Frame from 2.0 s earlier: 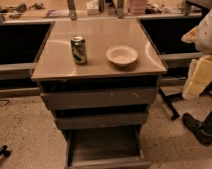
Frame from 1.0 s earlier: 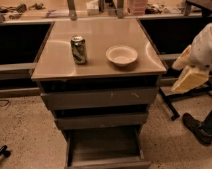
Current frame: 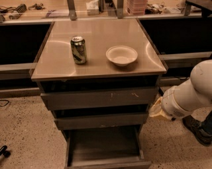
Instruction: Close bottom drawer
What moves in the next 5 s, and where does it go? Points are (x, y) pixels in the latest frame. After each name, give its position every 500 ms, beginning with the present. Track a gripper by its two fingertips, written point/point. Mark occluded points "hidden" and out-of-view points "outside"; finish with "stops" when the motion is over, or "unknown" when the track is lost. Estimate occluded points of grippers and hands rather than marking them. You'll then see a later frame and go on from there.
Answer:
robot gripper: (149, 114)/(150, 116) (150, 116)/(151, 118) (151, 123)/(152, 125) (143, 132)/(143, 134) (140, 137)/(140, 139) (139, 142)/(140, 144) (139, 150)/(139, 152) (137, 160)/(137, 163) (134, 166)/(135, 167) (133, 168)/(134, 168) (133, 168)/(134, 168)

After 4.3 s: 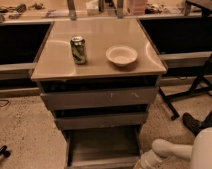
gray drawer: (105, 148) (105, 148) (105, 148) (105, 148) (105, 148) (105, 148) (105, 148) (105, 148) (105, 147) (105, 144) (104, 141)
robot gripper: (133, 168)/(133, 168) (133, 168)/(134, 168) (133, 168)/(134, 168) (133, 168)/(134, 168) (132, 168)/(133, 168) (131, 168)/(132, 168) (129, 168)/(130, 168) (127, 168)/(128, 168) (127, 168)/(127, 168) (126, 165)/(126, 166) (125, 161)/(125, 163)

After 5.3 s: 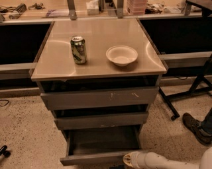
gray drawer: (104, 138) (104, 133) (103, 129) (103, 125) (102, 123) (102, 122) stops
robot gripper: (123, 158)/(123, 160) (121, 152)/(121, 154) (120, 145)/(120, 147) (118, 141)/(118, 143) (118, 139)/(118, 141) (118, 137)/(118, 139) (120, 137)/(120, 139) (121, 136)/(121, 138) (122, 136)/(122, 138) (122, 137)/(122, 140) (122, 138)/(122, 141)

